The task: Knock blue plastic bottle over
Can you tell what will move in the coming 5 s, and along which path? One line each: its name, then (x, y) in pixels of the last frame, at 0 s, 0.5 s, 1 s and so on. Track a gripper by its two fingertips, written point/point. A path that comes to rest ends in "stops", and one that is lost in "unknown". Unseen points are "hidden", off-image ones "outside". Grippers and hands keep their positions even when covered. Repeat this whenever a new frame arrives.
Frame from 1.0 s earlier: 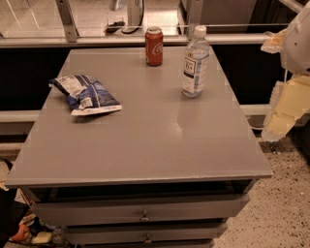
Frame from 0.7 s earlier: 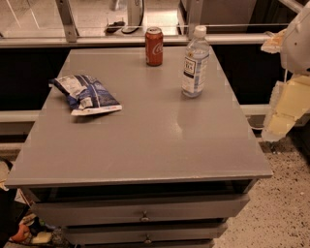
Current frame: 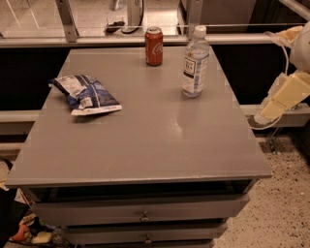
robot gripper with yellow fingers: (258, 120)/(272, 39) (243, 114)/(261, 45) (229, 109)/(250, 50) (217, 103)/(241, 53) (209, 97)/(235, 50) (202, 90)/(230, 47) (196, 84)/(224, 45) (191, 80)/(220, 45) (187, 81)/(216, 49) (184, 79)/(209, 51) (183, 76)/(204, 52)

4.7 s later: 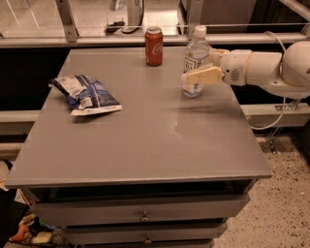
clear plastic bottle with blue label: (196, 65) (195, 65) (194, 65) (195, 63) (199, 56) (205, 50) (208, 49) (209, 53) (207, 63) (202, 74) (198, 83)
robot gripper with yellow fingers: (183, 78)/(207, 51) (183, 75)/(202, 52) (183, 72)/(196, 54) (184, 69)/(194, 52) (189, 64)/(198, 47) (195, 60)/(202, 42) (198, 60)/(204, 42) (199, 65)/(205, 47) (196, 73)/(201, 55) (192, 83)/(196, 65) (187, 91)/(192, 73)

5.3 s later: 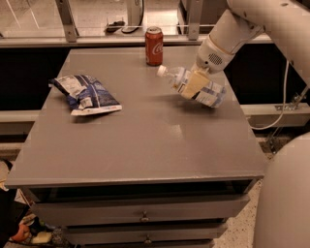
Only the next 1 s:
clear plastic bottle with blue label: (195, 87) (191, 90) (187, 93)
robot gripper with yellow fingers: (184, 95)/(188, 77) (180, 99)/(185, 80) (176, 102)/(181, 83)

